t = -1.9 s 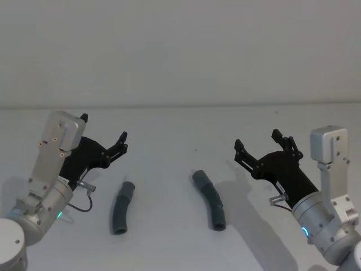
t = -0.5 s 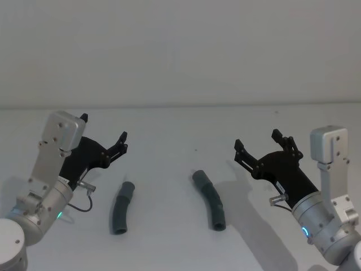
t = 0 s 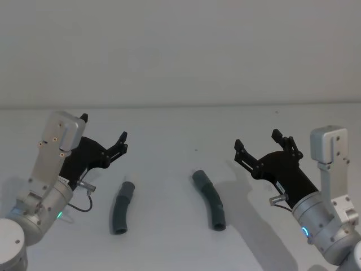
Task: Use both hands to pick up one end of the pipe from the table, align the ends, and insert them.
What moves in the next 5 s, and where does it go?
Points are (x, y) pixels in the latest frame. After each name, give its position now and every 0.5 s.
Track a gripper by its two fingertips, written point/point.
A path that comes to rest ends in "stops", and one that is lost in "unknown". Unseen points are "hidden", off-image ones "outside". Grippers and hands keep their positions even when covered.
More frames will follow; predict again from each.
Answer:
robot's left gripper: (87, 116)/(124, 134) (87, 116)/(124, 134) (87, 116)/(124, 134) (87, 116)/(124, 134) (87, 116)/(124, 134) (87, 116)/(124, 134) (87, 116)/(124, 134) (87, 116)/(124, 134) (84, 115)/(121, 133) (71, 119)/(110, 133) (58, 125)/(99, 133)

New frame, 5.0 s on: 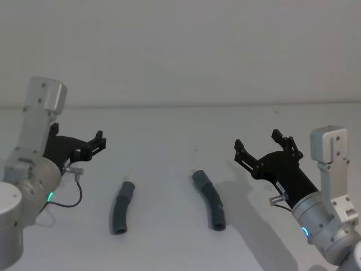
robot's left gripper: (58, 125)/(99, 133) (65, 129)/(104, 136) (76, 144)/(113, 152) (81, 165)/(117, 171) (81, 176)/(118, 182) (87, 182)/(123, 189) (93, 184)/(129, 192) (96, 181)/(133, 192) (96, 182)/(132, 194) (93, 179)/(129, 191) (96, 187)/(132, 199)

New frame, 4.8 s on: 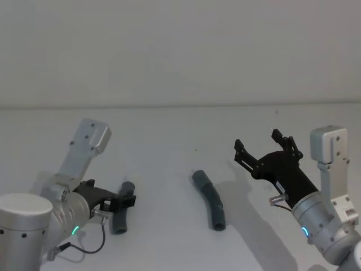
robot's left gripper: (94, 181)/(130, 193) (103, 195)/(138, 207) (107, 193)/(141, 207) (101, 183)/(136, 197) (105, 184)/(141, 195) (110, 194)/(145, 205) (110, 195)/(145, 205) (112, 196)/(142, 204) (114, 196)/(141, 204) (115, 197)/(139, 204) (118, 197)/(138, 203)

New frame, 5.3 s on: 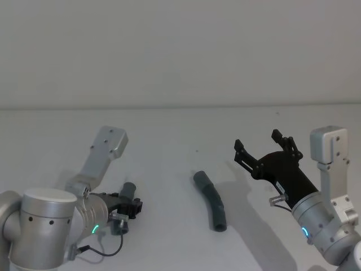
dark hose with white connector: (124, 206) (125, 206) (124, 206) (124, 206) (124, 206) (124, 206) (124, 206) (124, 206) (124, 206) (127, 198) (137, 171)
robot's left gripper: (119, 198)/(137, 203) (120, 198)/(135, 203) (121, 199)/(133, 202) (121, 199)/(133, 202) (121, 199)/(133, 202) (121, 199)/(133, 202) (121, 199)/(133, 202) (121, 199)/(133, 202) (121, 199)/(133, 202) (123, 196)/(135, 200) (136, 161)/(147, 167)

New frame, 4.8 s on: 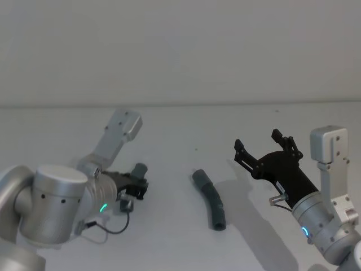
dark hose with white connector: (133, 185) (143, 150) (148, 126) (153, 114) (156, 118) (155, 123) (153, 122) (154, 123) (157, 125) stops
robot's left gripper: (131, 176)/(142, 181) (144, 142)/(154, 149) (151, 114)/(159, 124) (156, 102)/(161, 113) (164, 110)/(167, 122) (163, 114)/(164, 127) (160, 112)/(160, 125) (164, 115)/(163, 128) (166, 117)/(166, 130) stops
robot's right gripper: (237, 142)/(274, 131) (237, 142)/(274, 131) (237, 142)/(274, 131) (237, 142)/(274, 131) (237, 142)/(274, 131) (237, 142)/(274, 131) (237, 142)/(274, 131) (237, 142)/(274, 131) (236, 144)/(272, 133) (224, 153)/(258, 139) (195, 159)/(227, 141)

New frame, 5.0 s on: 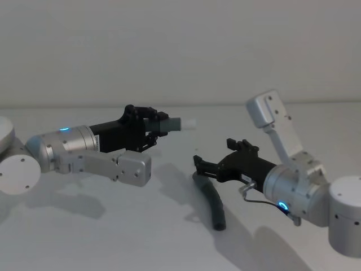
dark bent hose: (212, 199) (212, 199) (212, 199) (212, 199) (212, 199) (212, 199) (212, 199) (212, 199) (218, 190) (224, 180) (230, 171)
robot's right gripper: (195, 159)/(227, 141) (187, 166)/(218, 148) (185, 175)/(216, 157) (187, 185)/(217, 168) (192, 191)/(222, 175) (193, 197)/(223, 181) (193, 197)/(221, 183) (200, 193)/(214, 186) (204, 191)/(211, 188) (209, 181)/(216, 176) (217, 167)/(223, 160)

